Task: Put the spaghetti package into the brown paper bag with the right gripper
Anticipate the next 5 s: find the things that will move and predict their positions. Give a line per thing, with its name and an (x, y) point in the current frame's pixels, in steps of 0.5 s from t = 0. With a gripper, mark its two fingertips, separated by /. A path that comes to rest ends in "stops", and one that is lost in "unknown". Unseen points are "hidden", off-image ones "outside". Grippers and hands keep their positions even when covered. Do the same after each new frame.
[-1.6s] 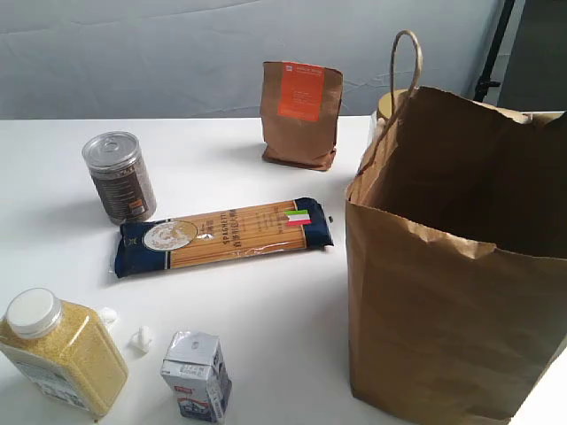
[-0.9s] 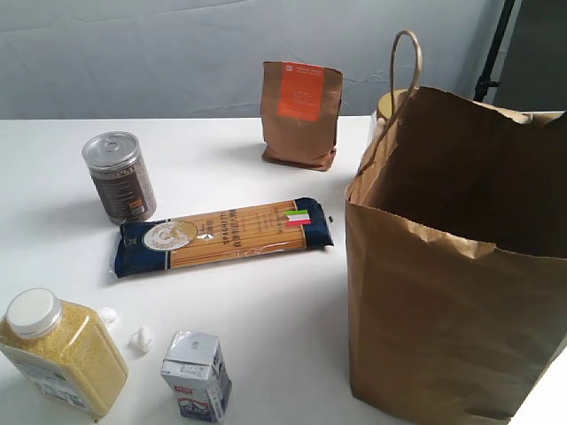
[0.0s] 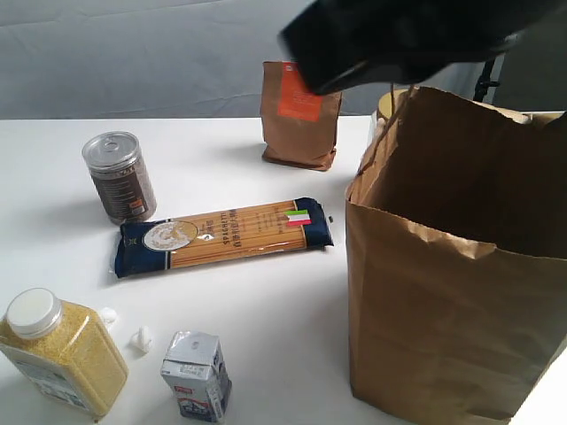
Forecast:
spaghetti package: (224, 236) (224, 236) (224, 236) (224, 236) (223, 239) (226, 244) (211, 226) (161, 161) (114, 77) (162, 18) (307, 19)
robot's right gripper: (316, 78)/(316, 78) (157, 170)/(175, 139) (189, 260)/(208, 185) (191, 269)/(202, 202) (191, 277)/(204, 225) (196, 281)/(205, 249) (217, 239)/(222, 230) (132, 119)/(139, 109) outside outside outside

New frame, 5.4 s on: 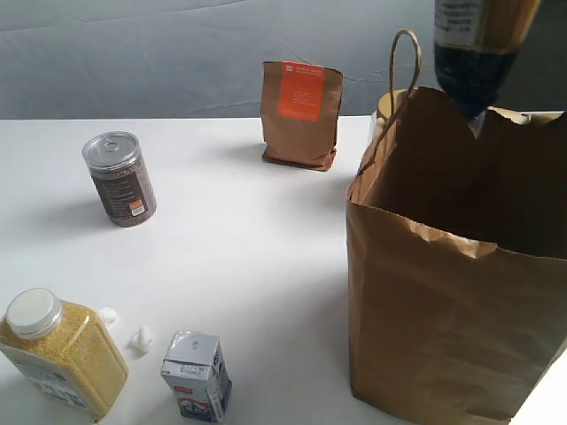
spaghetti package: (484, 22) (536, 40) (497, 104) (455, 164) hidden hidden hidden hidden hidden hidden hidden
brown paper bag with handles: (461, 252) (461, 252) (461, 252) (461, 252) (422, 258) (384, 264) (377, 266) stops
robot's right gripper: outside outside (510, 18)/(524, 15) (457, 121)/(480, 116) (521, 73)/outside outside outside outside outside stops

